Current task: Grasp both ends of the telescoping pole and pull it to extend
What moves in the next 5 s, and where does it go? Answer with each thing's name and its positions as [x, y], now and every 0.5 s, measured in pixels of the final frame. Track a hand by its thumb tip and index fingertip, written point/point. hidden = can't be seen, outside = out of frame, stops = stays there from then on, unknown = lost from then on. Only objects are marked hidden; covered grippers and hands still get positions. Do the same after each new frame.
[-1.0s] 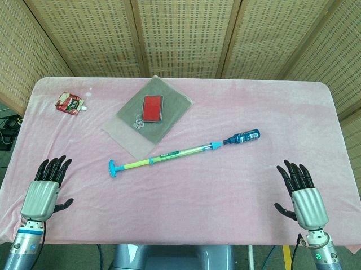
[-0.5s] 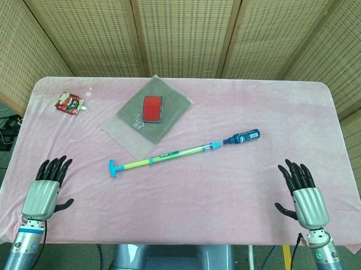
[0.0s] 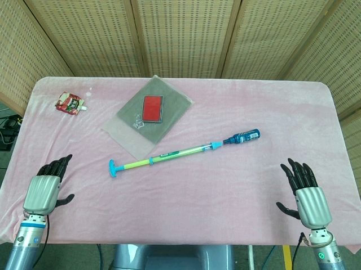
green and blue telescoping pole: [166, 156] [166, 156] [166, 156] [166, 156] [168, 159] [169, 163] [169, 163] [172, 163] [176, 162] [178, 162] [179, 162]
left robot hand: [74, 195]/[72, 155] [91, 172]/[93, 157] [118, 171]/[121, 159] [124, 170]/[125, 159] [124, 173]/[126, 163] [123, 172]/[125, 163] [120, 166]/[122, 158] [121, 162]/[123, 155] [124, 161]/[126, 154] stops
right robot hand: [277, 203]/[281, 164] [277, 203]/[282, 164] [278, 202]/[284, 163] [281, 200]/[289, 160] [282, 199]/[291, 159] [280, 199]/[289, 159] [276, 201]/[284, 161] [258, 194]/[259, 157] [246, 190]/[245, 162] [235, 184]/[234, 163] [234, 177]/[234, 160]

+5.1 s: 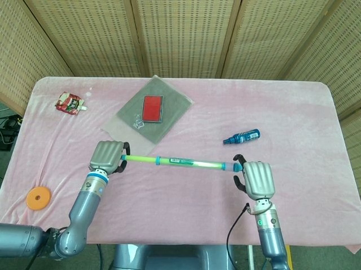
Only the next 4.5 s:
green and blue telescoping pole: [179, 163] [181, 164] [180, 165] [181, 164] [182, 162] [182, 161] [182, 159] [183, 165] [184, 171] [184, 173]
left robot hand: [126, 161]/[128, 155] [128, 163]/[130, 156] [126, 163]/[129, 156] [122, 163]/[125, 156] [113, 163]/[114, 156] [105, 162]/[107, 155] [99, 161]/[101, 154] [99, 165]/[103, 150] [101, 176]/[106, 145] [93, 183]/[97, 146]
right robot hand: [235, 176]/[234, 159] [235, 176]/[234, 159] [237, 175]/[236, 165] [241, 174]/[241, 164] [253, 171]/[253, 161] [260, 169]/[260, 159] [265, 168]/[266, 158] [266, 172]/[269, 149] [269, 179]/[274, 144] [272, 190]/[277, 151]

